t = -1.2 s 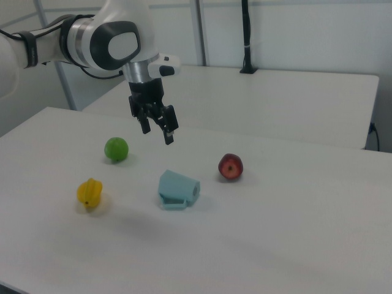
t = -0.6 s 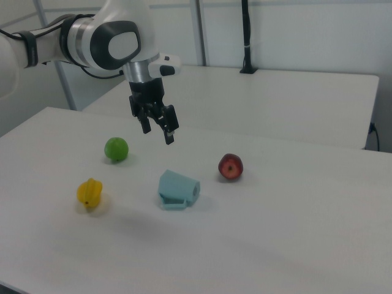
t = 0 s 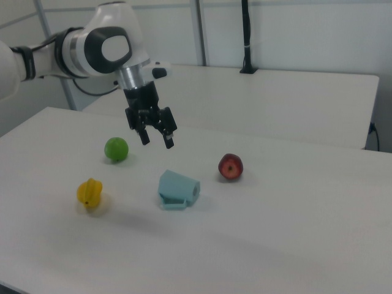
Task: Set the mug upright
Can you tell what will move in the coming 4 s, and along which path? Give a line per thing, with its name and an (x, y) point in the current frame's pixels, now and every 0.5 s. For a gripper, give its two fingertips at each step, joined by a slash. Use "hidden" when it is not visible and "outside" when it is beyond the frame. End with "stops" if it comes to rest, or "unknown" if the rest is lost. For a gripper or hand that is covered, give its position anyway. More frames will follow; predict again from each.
light blue mug: (179, 189) (179, 189) (179, 189) (178, 186) (174, 179) (164, 177) (149, 180) stops
robot gripper: (146, 144)/(170, 148) (152, 158)/(174, 156) (158, 172)/(178, 165) (165, 179)/(180, 170) (172, 174)/(178, 170) (168, 172)/(171, 172) (155, 174)/(158, 175) (151, 167)/(164, 170) (150, 161)/(171, 166)

